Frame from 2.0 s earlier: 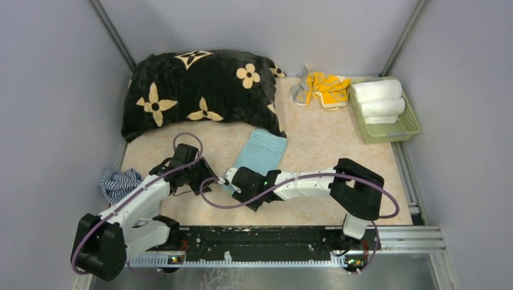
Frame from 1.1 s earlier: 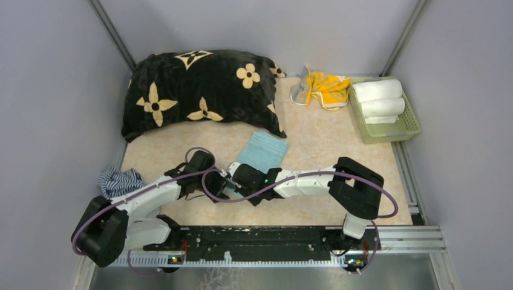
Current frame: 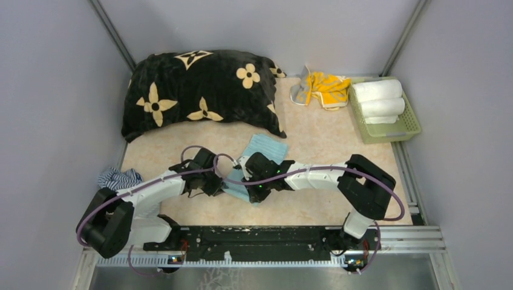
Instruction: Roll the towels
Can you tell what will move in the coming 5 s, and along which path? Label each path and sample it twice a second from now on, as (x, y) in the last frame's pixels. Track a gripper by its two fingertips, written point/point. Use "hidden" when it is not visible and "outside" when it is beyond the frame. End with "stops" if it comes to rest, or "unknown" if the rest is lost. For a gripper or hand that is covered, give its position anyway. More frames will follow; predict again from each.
robot's left gripper: (224, 189)/(226, 187) (218, 183)/(224, 178) (213, 187)/(224, 180) (224, 197)/(233, 189) (229, 192)/(236, 186) (234, 188)/(240, 183) (234, 188)/(240, 183) (233, 189)/(238, 183) (229, 188)/(234, 182) (230, 185)/(235, 179) (213, 187)/(224, 179)
robot's right gripper: (252, 200)/(252, 199) (253, 197)/(254, 196) (255, 194)/(256, 194) (256, 195)/(256, 195) (256, 194)/(257, 194) (257, 185)/(262, 182) (250, 196)/(254, 190) (253, 197)/(257, 191) (254, 194)/(257, 188) (255, 190)/(255, 190) (249, 196)/(250, 196)

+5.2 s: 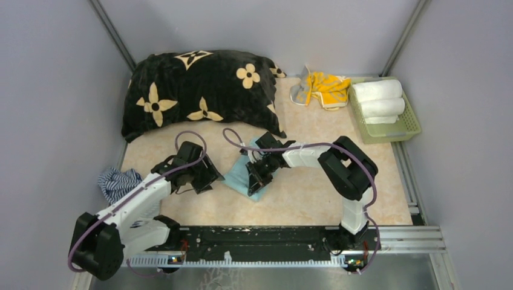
light blue towel: (252, 168) (253, 167) (256, 166) (257, 166) (257, 165) (257, 165) (256, 165) (252, 169) (244, 176) stops
robot's left gripper: (212, 187)/(223, 178) (219, 193)/(229, 184) (225, 188)/(235, 180) (227, 185)/(236, 177) (228, 185)/(237, 176) (229, 184)/(238, 175) (230, 183)/(239, 174) (229, 182)/(239, 174) (214, 184)/(225, 174) (217, 193)/(227, 183) (222, 189)/(230, 181)
robot's right gripper: (250, 194)/(250, 194) (253, 192)/(253, 192) (253, 191)/(254, 191) (255, 180)/(261, 177) (245, 191)/(250, 182) (251, 192)/(255, 184) (255, 189)/(260, 180) (256, 186)/(257, 184) (243, 198)/(244, 197) (245, 195)/(246, 195) (247, 194)/(248, 193)

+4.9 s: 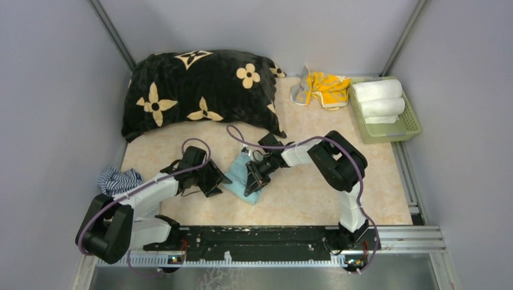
robot's left gripper: (221, 190)/(230, 181) (222, 189)/(230, 181) (222, 189)/(231, 180) (223, 188)/(232, 179) (214, 182)/(226, 172) (216, 190)/(226, 179) (223, 184)/(232, 175) (228, 180)/(235, 172) (229, 180)/(236, 172) (228, 180)/(236, 171) (220, 182)/(230, 171)
robot's right gripper: (246, 195)/(247, 195) (245, 185)/(252, 178) (246, 199)/(251, 189) (250, 195)/(253, 186) (246, 193)/(247, 191) (244, 192)/(245, 191) (245, 192)/(246, 192) (249, 189)/(257, 183) (243, 192)/(250, 181) (248, 192)/(253, 182) (243, 189)/(245, 186)

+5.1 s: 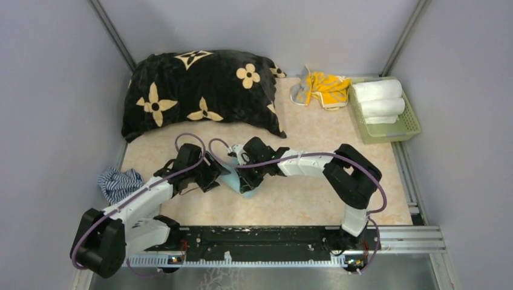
light blue towel: (242, 175) (241, 178) (241, 177) (240, 176) (240, 176) (234, 184) (233, 189) (234, 189) (234, 187) (232, 185) (229, 183)
robot's left gripper: (219, 183)/(229, 172) (220, 188)/(229, 177) (225, 184)/(232, 174) (225, 184)/(232, 175) (225, 184)/(234, 173) (217, 188)/(227, 176) (214, 193)/(224, 180) (219, 185)/(227, 176) (223, 182)/(231, 174) stops
robot's right gripper: (242, 191)/(244, 189) (241, 193)/(243, 192) (245, 188)/(252, 182) (241, 196)/(248, 182) (244, 193)/(249, 182) (241, 191)/(243, 187) (237, 196)/(240, 193) (238, 194)/(241, 192) (237, 190)/(246, 178) (234, 194)/(242, 179) (235, 197)/(241, 183)

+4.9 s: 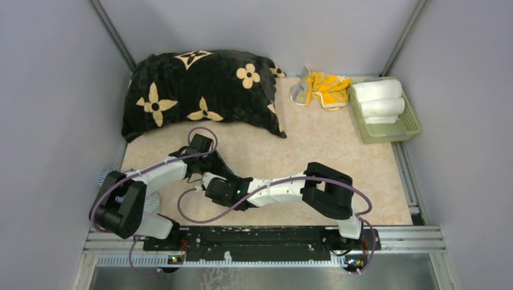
light blue towel: (229, 183) (229, 182) (241, 175) (276, 159) (335, 125) (387, 112) (394, 111) (379, 120) stops
robot's left gripper: (224, 182)/(233, 174) (224, 181)/(234, 173) (213, 157)/(225, 148) (185, 138)/(200, 131) (180, 148)/(197, 143) (187, 151)/(203, 147) (189, 153)/(205, 149) stops
robot's right gripper: (235, 198)/(241, 183) (238, 192)/(240, 187) (246, 192)/(249, 187) (274, 169)/(279, 165) (334, 126)/(340, 128) (381, 117)/(386, 120) (383, 119)/(387, 122) (371, 123)/(374, 126) (369, 119)/(374, 125) (366, 119)/(375, 130) (368, 111)/(380, 127)

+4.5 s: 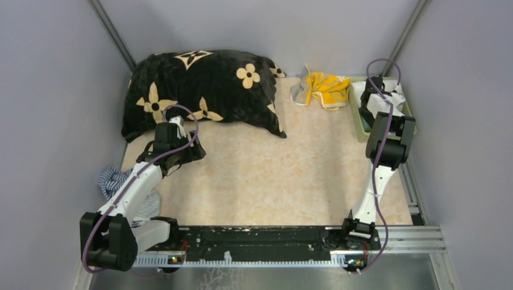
yellow and grey patterned towel: (321, 88) (321, 88) (321, 88) (321, 88) (321, 88) (318, 84) (285, 104) (250, 155) (273, 171) stops
robot's left gripper: (188, 157)/(205, 153) (188, 157)/(205, 152) (185, 155)/(202, 151) (185, 153)/(202, 149) (185, 153)/(202, 150) (185, 150)/(202, 147) (189, 146)/(206, 144) (193, 147)/(209, 146) (209, 162)/(222, 159) (218, 170)/(232, 168) (217, 172)/(231, 170)
robot's right gripper: (366, 119)/(376, 130) (369, 110)/(381, 126) (338, 95)/(356, 105) (311, 90)/(323, 93) (304, 94)/(305, 94) (306, 58)/(306, 58) (258, 68)/(258, 68) (285, 101)/(285, 101) (316, 142)/(336, 143) (311, 156)/(324, 155) (309, 154)/(316, 152)

